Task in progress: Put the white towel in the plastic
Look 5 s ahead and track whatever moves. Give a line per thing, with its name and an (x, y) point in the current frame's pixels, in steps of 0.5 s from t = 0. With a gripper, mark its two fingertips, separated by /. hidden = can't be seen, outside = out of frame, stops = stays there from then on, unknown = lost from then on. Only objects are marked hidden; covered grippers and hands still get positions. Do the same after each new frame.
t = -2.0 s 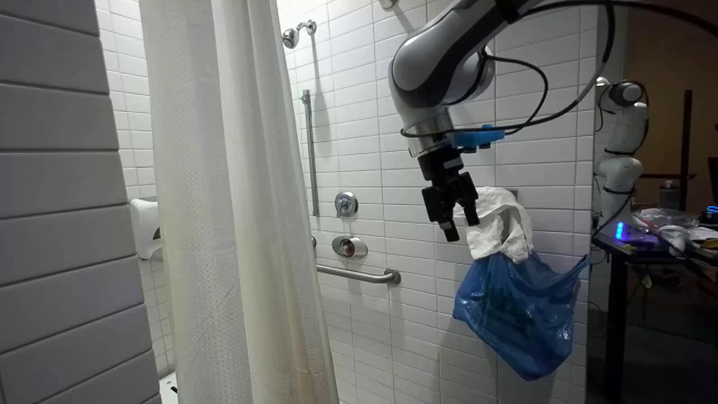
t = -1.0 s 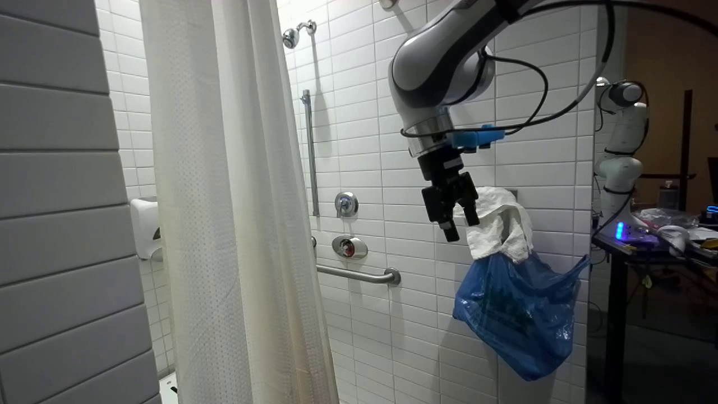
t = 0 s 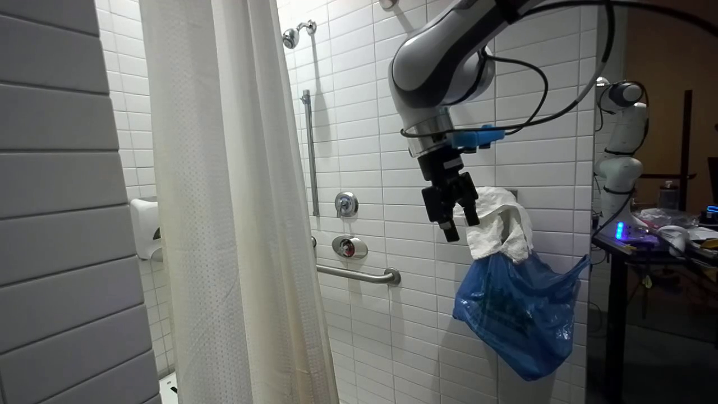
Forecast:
gripper: (474, 226)/(455, 241) (474, 226)/(454, 241) (476, 230)/(445, 244) (490, 247)/(455, 262) (486, 253)/(447, 263) (487, 254)/(450, 258) (487, 246)/(455, 247) (502, 245)/(474, 244) (517, 248)/(490, 248) (500, 244)/(473, 241) (482, 255)/(451, 253)

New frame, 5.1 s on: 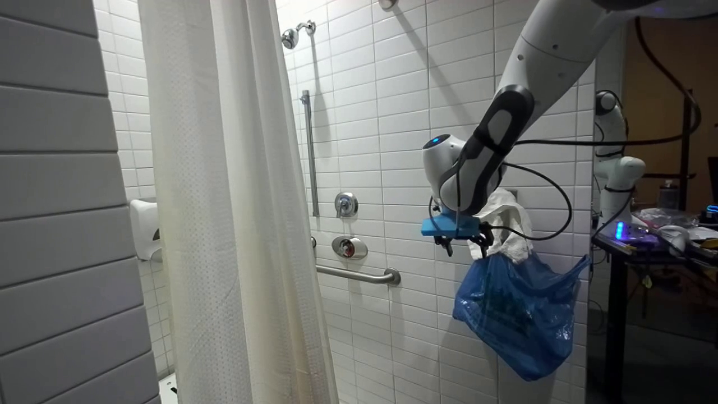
gripper: (483, 256)/(452, 255) (511, 256)/(479, 256) (529, 257)/(498, 252) (530, 257)/(502, 249) (520, 257)/(492, 251) (521, 250)/(494, 246) (532, 239)/(504, 234) (530, 242)/(504, 237) (533, 253)/(513, 248) (524, 255)/(519, 254) (514, 258)/(513, 258)

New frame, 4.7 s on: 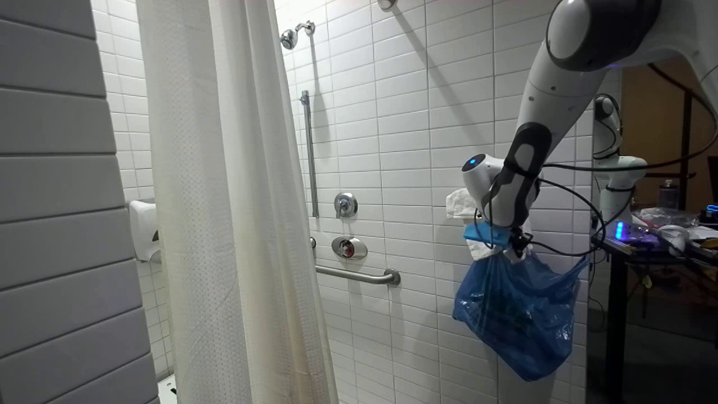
white towel: (495, 221) (494, 222) (492, 221) (489, 220) (480, 242) (471, 279) (478, 278) (492, 281) (507, 286) (523, 290) (524, 280)
gripper: (520, 256)/(519, 255) (507, 262)/(506, 262) (491, 258)/(490, 258) (488, 231)/(487, 231) (484, 207)/(483, 207) (469, 207)/(468, 207) (467, 193)/(466, 193) (484, 187)/(482, 187) (499, 187)/(498, 187) (510, 192)/(509, 192) (512, 187)/(511, 187)

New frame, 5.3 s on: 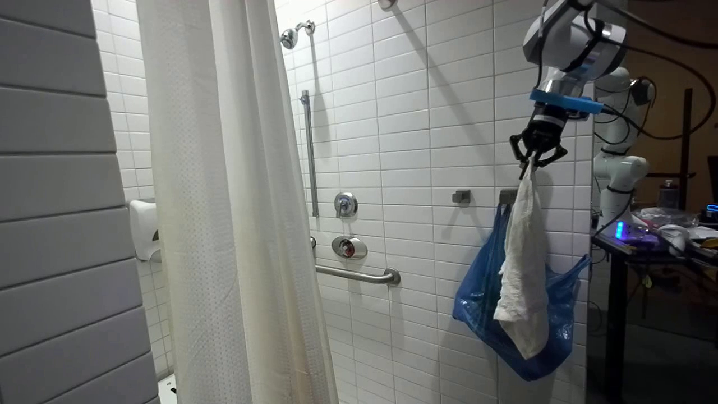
white towel: (524, 273) (546, 278) (552, 269) (559, 251) (541, 238) (546, 247) (546, 253) (544, 261) (541, 264) (541, 266) (541, 272)
gripper: (522, 182)/(521, 182) (539, 179)/(538, 178) (550, 170)/(549, 170) (549, 155)/(548, 155) (539, 157)/(538, 157) (537, 163)/(536, 162) (536, 167)/(535, 167) (528, 179)/(527, 178) (522, 185)/(521, 185) (519, 185)/(519, 185) (516, 191)/(515, 191)

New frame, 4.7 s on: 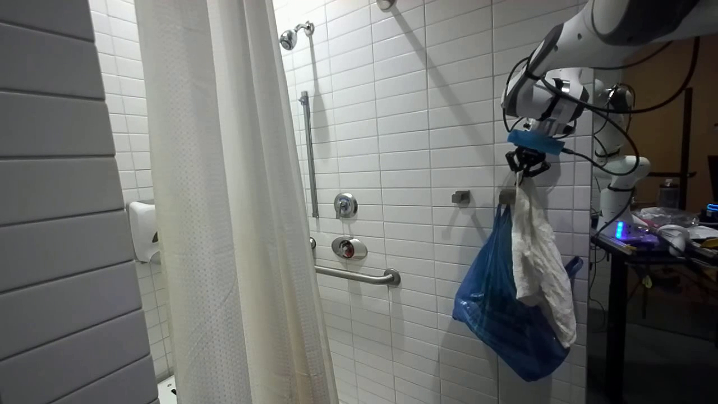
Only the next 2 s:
white towel: (541, 266) (542, 275) (546, 302) (547, 313) (547, 313)
gripper: (518, 186)/(517, 185) (516, 194)/(512, 193) (522, 197)/(503, 190) (527, 195)/(500, 186) (524, 194)/(493, 189)

